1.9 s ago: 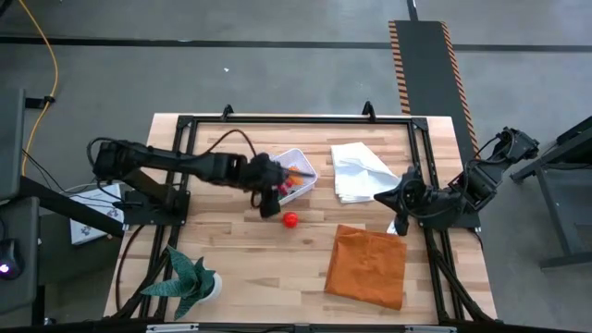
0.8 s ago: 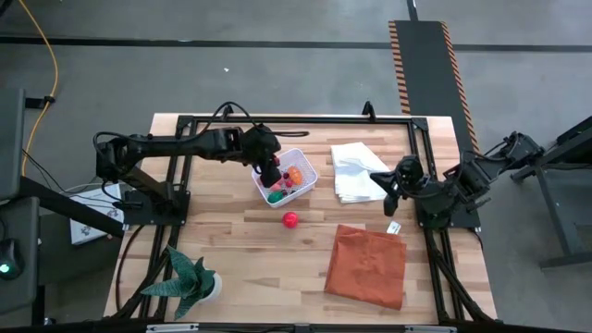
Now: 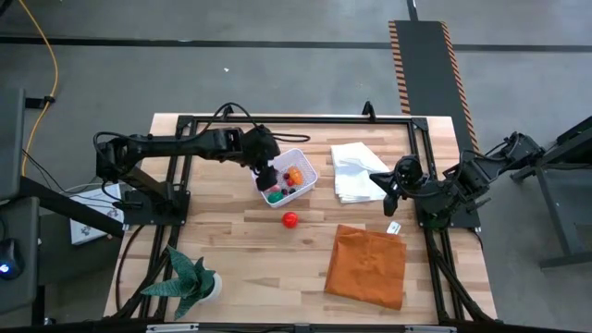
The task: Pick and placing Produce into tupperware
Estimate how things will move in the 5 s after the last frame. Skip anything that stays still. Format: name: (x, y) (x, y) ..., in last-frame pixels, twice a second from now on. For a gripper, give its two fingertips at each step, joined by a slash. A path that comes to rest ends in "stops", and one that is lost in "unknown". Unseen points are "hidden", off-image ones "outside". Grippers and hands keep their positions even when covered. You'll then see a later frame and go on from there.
pink and purple grapes: (279, 182) (279, 182) (279, 182) (279, 181) (278, 180) (276, 176) (274, 172) stops
robot's left gripper: (273, 159)/(277, 171) (279, 186)/(279, 193) (287, 203)/(285, 209) (288, 214)/(285, 232) (290, 212)/(286, 235) (291, 204)/(288, 226) (293, 207)/(289, 228) (294, 207)/(290, 227) (293, 211)/(289, 231) stops
robot's right gripper: (369, 176)/(369, 176) (370, 176)/(370, 176) (369, 177)/(370, 177) (365, 186)/(365, 186) stops

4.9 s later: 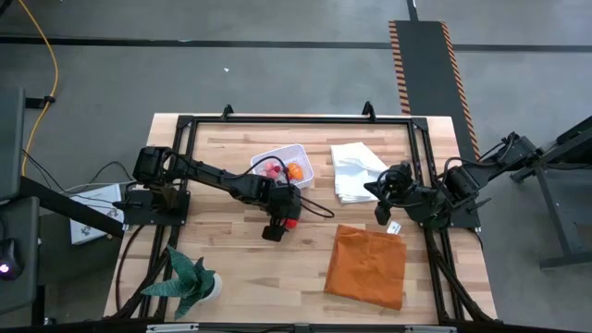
red tomato: (290, 221) (289, 228) (283, 237) stops
robot's left gripper: (294, 211)/(288, 231) (292, 219)/(286, 237) (289, 227)/(282, 244) (289, 227)/(282, 246) (288, 225)/(280, 246) (287, 225)/(279, 246) stops

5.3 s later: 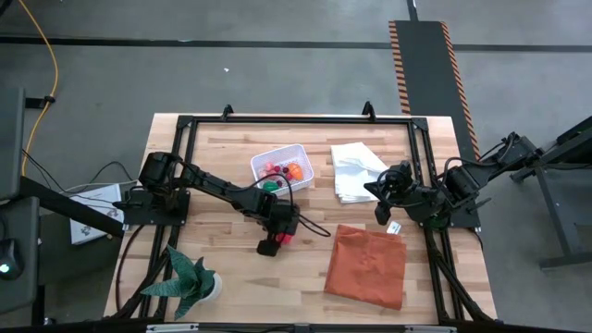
red tomato: (284, 237) (285, 237) (285, 237) (285, 237) (285, 237) (287, 237) (293, 234) (300, 231) (304, 219) (298, 191) (292, 163)
robot's left gripper: (286, 229)/(280, 247) (289, 228)/(283, 248) (289, 228)/(284, 247) (288, 231)/(284, 244) (288, 231)/(284, 245) (288, 231)/(284, 245) (301, 226)/(297, 242) (303, 224)/(299, 240) (307, 211)/(304, 227) (299, 179)/(300, 195) (288, 155)/(292, 170)

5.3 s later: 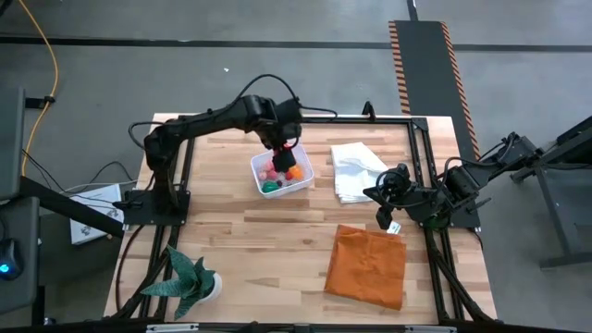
red tomato: (288, 146) (283, 164) (286, 171) stops
robot's left gripper: (282, 146)/(287, 159) (277, 156)/(282, 168) (279, 161)/(285, 172) (281, 160)/(287, 171) (282, 160)/(290, 174) (283, 166)/(286, 174) (296, 148)/(296, 149) (266, 127)/(266, 127) (218, 137)/(218, 137) (221, 165)/(221, 165) (228, 181)/(228, 181)
robot's right gripper: (363, 192)/(363, 192) (363, 191)/(363, 191) (363, 190)/(363, 190) (363, 190)/(363, 190) (363, 190)/(363, 190) (363, 190)/(363, 190) (374, 183)/(374, 183) (389, 178)/(389, 178) (382, 200)/(382, 200) (388, 195)/(388, 195) (387, 197)/(387, 197)

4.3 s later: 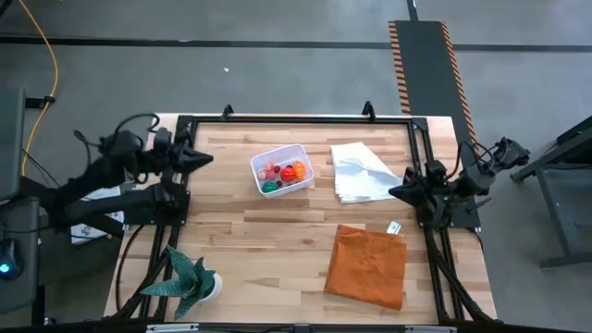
robot's left gripper: (213, 157)/(213, 157) (226, 177)/(226, 177) (230, 184)/(230, 184) (228, 186)/(228, 186) (227, 194)/(227, 194) (230, 207)/(230, 207) stops
robot's right gripper: (388, 193)/(388, 193) (387, 197)/(387, 197) (387, 198)/(387, 198) (393, 194)/(393, 194) (397, 193)/(397, 193) (406, 187)/(406, 187) (414, 185)/(414, 185) (418, 192)/(418, 192) (420, 209)/(420, 209) (395, 200)/(395, 200) (393, 194)/(393, 194)

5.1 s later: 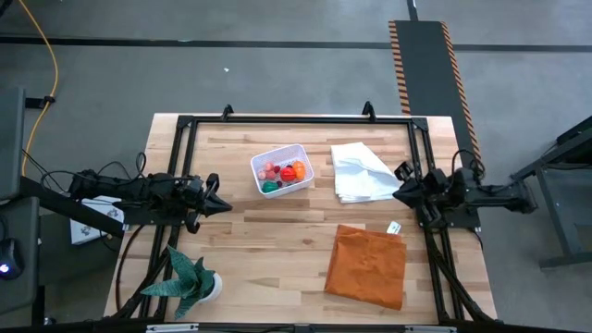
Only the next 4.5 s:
robot's right gripper: (392, 195)/(392, 195) (377, 194)/(377, 194) (371, 190)/(371, 190) (370, 183)/(370, 183) stops

